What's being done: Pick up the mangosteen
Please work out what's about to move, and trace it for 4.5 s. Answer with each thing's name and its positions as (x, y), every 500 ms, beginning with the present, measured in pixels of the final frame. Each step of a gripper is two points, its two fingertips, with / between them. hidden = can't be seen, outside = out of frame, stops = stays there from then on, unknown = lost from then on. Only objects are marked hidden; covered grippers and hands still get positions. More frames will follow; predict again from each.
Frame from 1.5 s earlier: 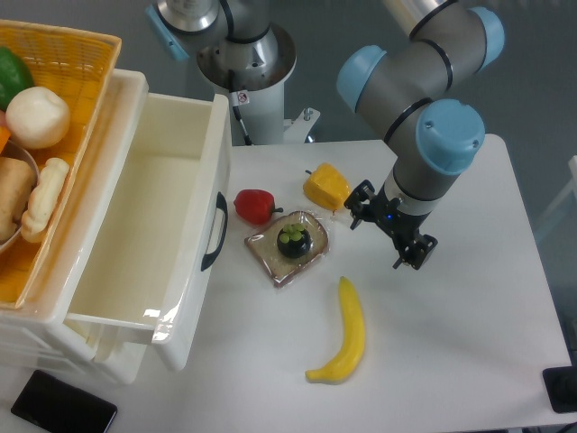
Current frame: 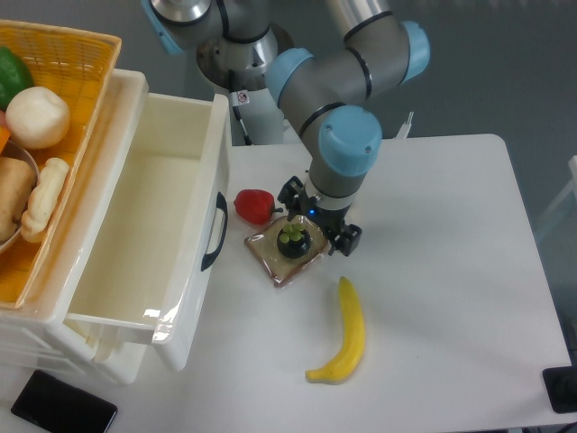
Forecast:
dark mangosteen: (294, 241) (294, 241) (294, 241) (294, 241) (294, 242) (300, 245) (315, 250) (325, 251) (335, 255) (341, 259)
gripper: (329, 249)/(291, 218) (315, 242)/(281, 211) (313, 253)/(279, 223) (315, 256)/(280, 226) (310, 254)/(283, 231) (303, 247)/(296, 242) (321, 255)/(313, 249) (331, 254)/(323, 248) (334, 253)/(326, 248) (352, 268)/(345, 263)

